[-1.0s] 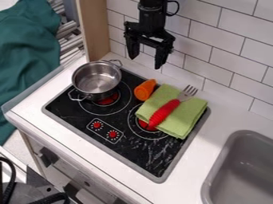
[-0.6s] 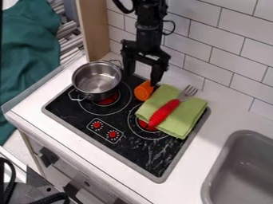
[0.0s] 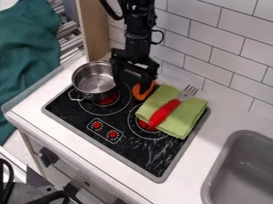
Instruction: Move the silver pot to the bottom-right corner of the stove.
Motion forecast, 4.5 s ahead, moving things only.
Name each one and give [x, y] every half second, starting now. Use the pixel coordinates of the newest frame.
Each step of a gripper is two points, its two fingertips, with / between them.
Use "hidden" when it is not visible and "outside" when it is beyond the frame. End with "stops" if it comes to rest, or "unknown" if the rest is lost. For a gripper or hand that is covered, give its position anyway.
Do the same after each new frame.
silver pot: [96, 81] [96, 81] [96, 81] [95, 79] [91, 70] [92, 68] [107, 93] [118, 115] [126, 127] [134, 139]
black gripper: [117, 83]/[142, 94] [107, 80]/[132, 90] [101, 86]/[125, 95] [104, 90]/[122, 98] [107, 81]/[118, 85] [113, 79]/[117, 81] [130, 110]/[134, 112] [138, 133]/[144, 137] [141, 134]/[157, 146] [144, 135]/[169, 156]

